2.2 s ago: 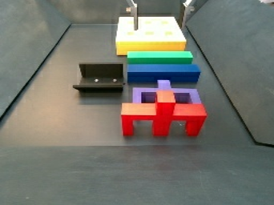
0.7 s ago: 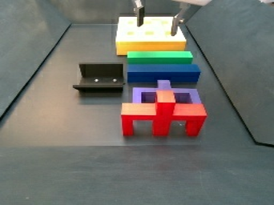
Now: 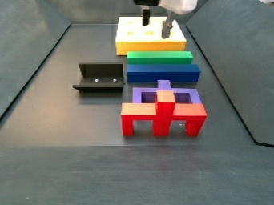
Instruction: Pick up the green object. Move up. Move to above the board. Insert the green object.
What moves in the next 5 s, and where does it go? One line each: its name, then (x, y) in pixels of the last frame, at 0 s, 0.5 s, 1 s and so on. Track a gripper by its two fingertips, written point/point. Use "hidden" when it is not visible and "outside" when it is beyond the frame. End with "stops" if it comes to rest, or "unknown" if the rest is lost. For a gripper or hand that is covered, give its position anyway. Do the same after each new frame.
green rectangular bar: (160, 59) (160, 59) (160, 59) (160, 59) (160, 59) (160, 59) (159, 60) (158, 60) (158, 59) (158, 53) (158, 48)
gripper: (145, 24)/(163, 36) (151, 35)/(159, 47) (161, 44)/(166, 57) (160, 47)/(164, 60) (161, 49)/(165, 63) (162, 50)/(165, 63) (162, 53)/(166, 66) (162, 56)/(164, 63) (160, 57)/(162, 63) (160, 56)/(162, 62) (161, 44)/(162, 50)

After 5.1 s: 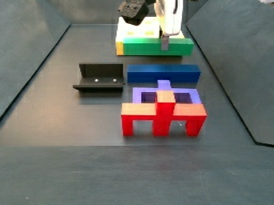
green rectangular bar: (158, 47) hidden hidden hidden hidden hidden hidden hidden hidden (165, 2) (160, 8)
gripper: (161, 43)/(163, 48) outside outside outside outside outside outside outside outside outside (152, 3)/(163, 4)

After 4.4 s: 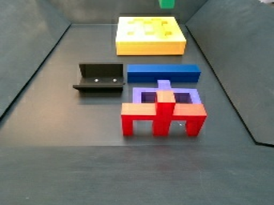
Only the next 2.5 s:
green rectangular bar: (166, 0) (161, 7) (159, 13) (158, 18) (160, 23) (160, 24)
gripper: outside (154, 1)/(164, 1) (151, 11)/(161, 11) (151, 15)/(161, 15) (153, 19)/(162, 19) (153, 21)/(163, 21)

